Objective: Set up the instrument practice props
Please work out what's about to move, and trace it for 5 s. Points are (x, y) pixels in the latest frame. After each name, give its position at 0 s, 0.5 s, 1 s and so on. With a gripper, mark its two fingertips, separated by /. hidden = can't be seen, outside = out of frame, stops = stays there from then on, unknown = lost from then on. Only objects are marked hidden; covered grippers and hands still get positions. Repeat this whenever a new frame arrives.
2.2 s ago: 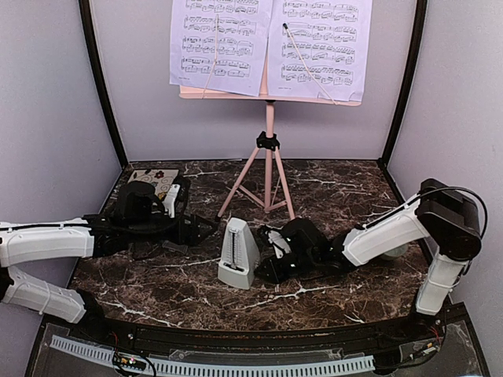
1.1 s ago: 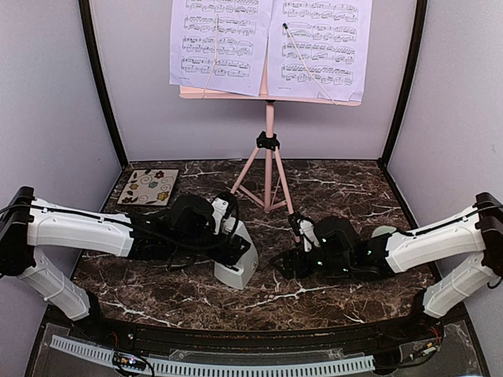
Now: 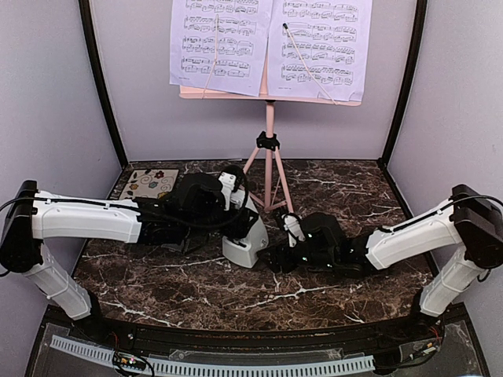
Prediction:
white metronome: (244, 233) (247, 230) (248, 227) (249, 226) (250, 222) (250, 230) (250, 239) stops
robot's left gripper: (235, 208)/(256, 215) (238, 205)/(259, 213) (238, 202)/(259, 210) (240, 202)/(260, 211) (241, 198)/(261, 208) (240, 198)/(258, 212) (246, 214)/(265, 226) (244, 214)/(263, 225) (228, 199)/(256, 210) (208, 218)/(227, 225) (221, 210)/(239, 217)
robot's right gripper: (259, 253)/(275, 245) (266, 244)/(273, 240) (270, 240)/(270, 240) (268, 235)/(272, 234) (271, 229)/(271, 229) (269, 229)/(270, 229) (278, 227)/(287, 231) (274, 216)/(289, 218) (269, 214)/(285, 213) (261, 223)/(276, 221) (258, 218)/(273, 216)

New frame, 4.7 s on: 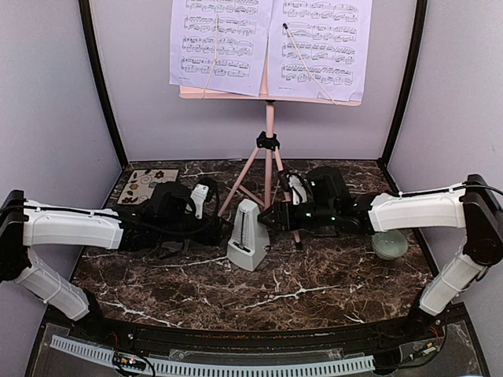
white metronome: (248, 237) (248, 236) (248, 235) (248, 235) (248, 235) (254, 237) (259, 238) stops
robot's left gripper: (213, 220)/(232, 226) (222, 210)/(240, 216) (226, 211)/(242, 217) (217, 211)/(231, 215) (214, 231)/(226, 234) (226, 241)/(236, 243) (235, 244)/(244, 245) (236, 242)/(244, 244) (232, 238)/(246, 241) (227, 233)/(242, 236) (185, 211)/(201, 208)
robot's right gripper: (259, 219)/(274, 217) (257, 220)/(272, 218) (257, 221)/(272, 219) (252, 219)/(270, 215) (245, 225)/(271, 217) (250, 223)/(277, 216) (259, 221)/(280, 216) (265, 223)/(278, 220) (262, 227)/(287, 220) (272, 225)/(299, 220) (318, 210)/(346, 211)

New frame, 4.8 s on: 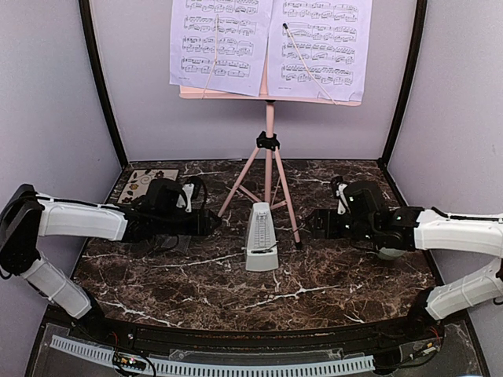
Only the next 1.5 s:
robot's left gripper: (203, 221)/(220, 221) (165, 208)/(183, 202) (156, 192)/(181, 185) (157, 166)/(182, 158)
robot's right gripper: (307, 220)/(334, 219) (322, 209)/(350, 210) (327, 194)/(355, 196) (348, 174)/(376, 181)

